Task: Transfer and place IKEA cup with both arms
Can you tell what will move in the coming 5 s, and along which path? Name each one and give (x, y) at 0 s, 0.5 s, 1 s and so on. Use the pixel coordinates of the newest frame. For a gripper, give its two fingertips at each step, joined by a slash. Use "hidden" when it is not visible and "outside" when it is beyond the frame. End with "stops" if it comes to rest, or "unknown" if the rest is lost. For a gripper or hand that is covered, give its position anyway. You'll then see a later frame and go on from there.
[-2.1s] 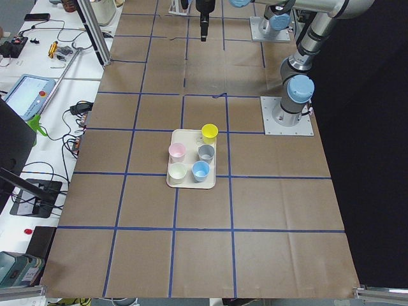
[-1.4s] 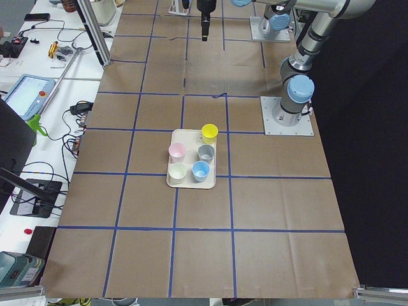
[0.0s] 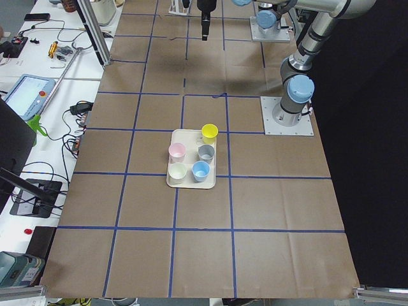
robot's left gripper: (204, 41)/(204, 28) (204, 41)/(205, 28) (205, 41)/(205, 28) (205, 41)/(205, 28) (205, 41)/(205, 28) (205, 41)/(205, 28) (205, 41)/(205, 28) (205, 41)/(205, 28) (206, 41)/(206, 28) (208, 45)/(208, 31) (210, 50)/(212, 33)

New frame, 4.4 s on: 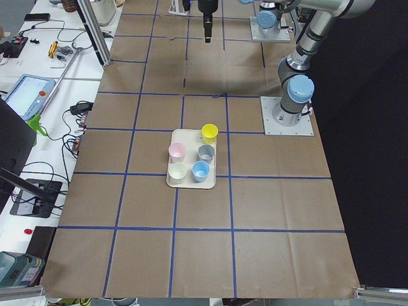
robot's left gripper: (208, 43)/(207, 30) (208, 49)/(210, 34) (217, 44)/(217, 22) (213, 24)/(212, 0) (205, 27)/(205, 5) (199, 26)/(198, 6) (201, 22)/(199, 2) (200, 16)/outside (200, 8)/(200, 3) stops
robot's right gripper: outside outside outside (191, 2)/(192, 15) (193, 6)/(195, 18) (193, 6)/(195, 18) (193, 6)/(195, 18) (193, 5)/(195, 18) (193, 5)/(195, 18) (193, 3)/(195, 18) outside/(191, 13)

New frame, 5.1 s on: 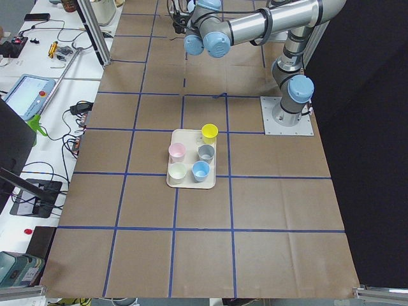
light blue cup: (193, 8) (196, 29) (200, 49) (193, 84) (189, 107) (187, 128) (185, 133) stops
robot's left gripper: (199, 5)/(199, 5) (202, 11)/(202, 10) (202, 40)/(203, 40) (195, 76)/(195, 75) (189, 109)/(189, 109) (188, 124)/(188, 124) (188, 127)/(188, 125) (186, 130)/(185, 119) (185, 110)/(185, 96) (188, 71)/(190, 58) (189, 52)/(191, 40)
robot's right gripper: outside/(189, 11) outside/(193, 5) (194, 1)/(195, 2) outside outside stops

